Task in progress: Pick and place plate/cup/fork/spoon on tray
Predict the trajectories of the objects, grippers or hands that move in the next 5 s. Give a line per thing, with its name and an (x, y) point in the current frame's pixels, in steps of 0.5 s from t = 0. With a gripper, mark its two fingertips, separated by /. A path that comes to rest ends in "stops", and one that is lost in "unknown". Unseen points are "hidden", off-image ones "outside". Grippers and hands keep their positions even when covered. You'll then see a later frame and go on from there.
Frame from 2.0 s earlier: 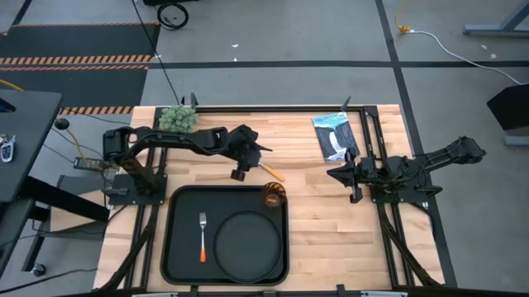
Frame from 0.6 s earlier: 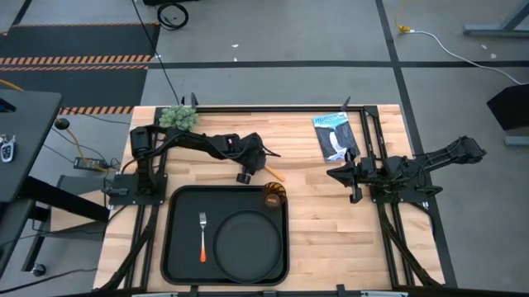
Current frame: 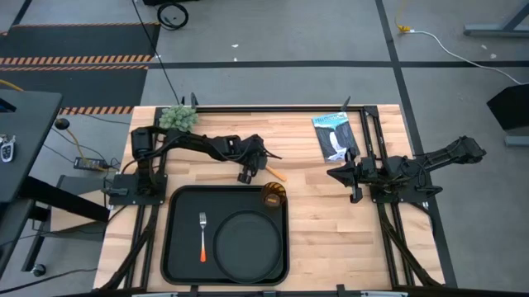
spoon with orange handle: (265, 167) (265, 167) (265, 167) (264, 168) (261, 169) (259, 171) (248, 171) (238, 171) (233, 180) (234, 197) (221, 215)
left gripper: (262, 163)/(260, 166) (261, 163)/(259, 165) (261, 163)/(259, 165) (260, 163)/(257, 166) (258, 165)/(255, 168) (255, 167)/(253, 169) (245, 166)/(243, 169) (235, 166)/(232, 168) (230, 176)/(228, 178) (233, 192)/(230, 193) (219, 209)/(217, 210)

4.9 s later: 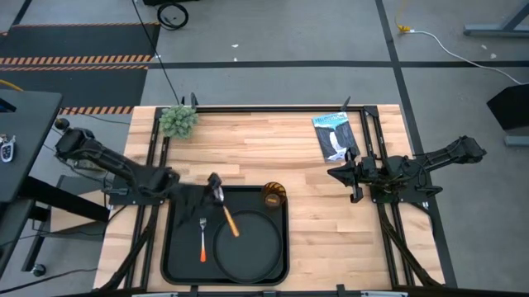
spoon with orange handle: (226, 210) (197, 236) (186, 245) (187, 243) (188, 241) stops
left gripper: (225, 204)/(222, 205) (196, 228)/(193, 230) (186, 236)/(184, 238) stops

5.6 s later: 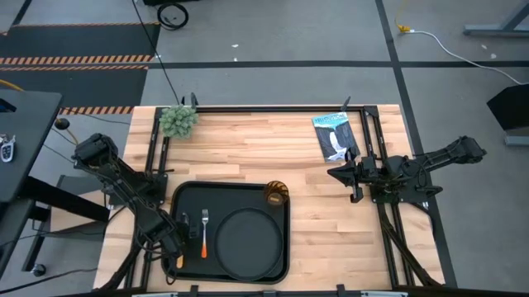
spoon with orange handle: (183, 239) (184, 238) (191, 233) stops
left gripper: (185, 234)/(182, 236) (186, 233)/(183, 235) (193, 229)/(190, 231) (193, 229)/(190, 231) (197, 229)/(187, 233) (198, 229)/(187, 233) (199, 227)/(187, 233) (202, 228)/(190, 237) (205, 230)/(194, 241) (198, 226)/(187, 237) (189, 223)/(179, 232)

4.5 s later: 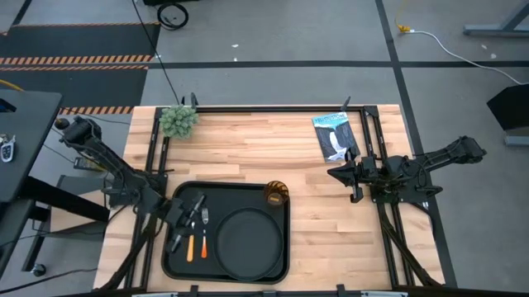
left gripper: (198, 226)/(187, 237) (189, 223)/(179, 232) (194, 210)/(187, 217) (199, 198)/(195, 203) (204, 186)/(203, 188) (205, 178)/(204, 180) stops

